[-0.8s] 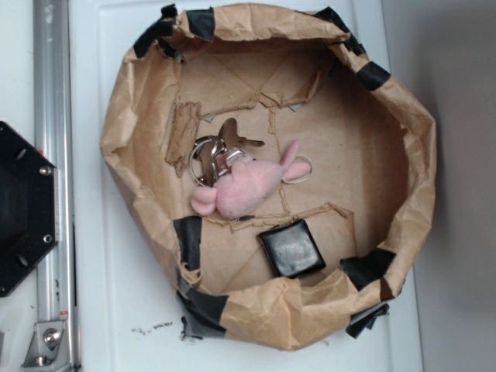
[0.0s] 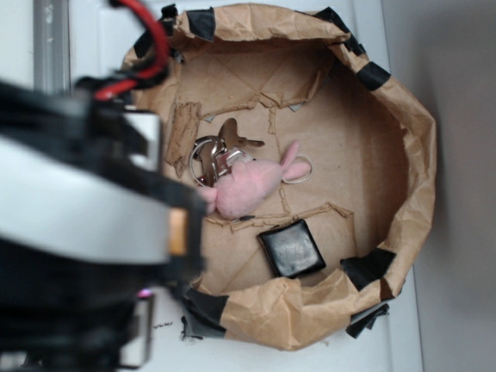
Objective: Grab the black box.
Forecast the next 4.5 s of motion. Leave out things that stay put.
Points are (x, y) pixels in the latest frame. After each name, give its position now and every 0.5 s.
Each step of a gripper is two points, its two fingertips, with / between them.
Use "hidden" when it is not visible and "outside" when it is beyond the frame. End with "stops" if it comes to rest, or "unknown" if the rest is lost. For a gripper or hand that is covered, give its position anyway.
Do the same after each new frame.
black box: (291, 249) (291, 249) (291, 249) (291, 249) (291, 249) hidden hidden hidden (240, 146) (245, 98)
pink plush bunny: (248, 184) (248, 184) (248, 184) (248, 184) (248, 184) (248, 184) (248, 184) hidden (233, 153) (233, 153)
metal keys on ring: (222, 152) hidden hidden (222, 152) hidden hidden (222, 152) (222, 152) hidden (212, 160)
robot gripper: (146, 141)/(139, 329) (233, 122)/(185, 278) (288, 116)/(220, 243) (297, 130)/(239, 230) (289, 168)/(233, 249) (289, 196)/(235, 265) (307, 212)/(257, 272) (307, 212)/(272, 264) (270, 141)/(237, 210) (260, 62)/(231, 141)

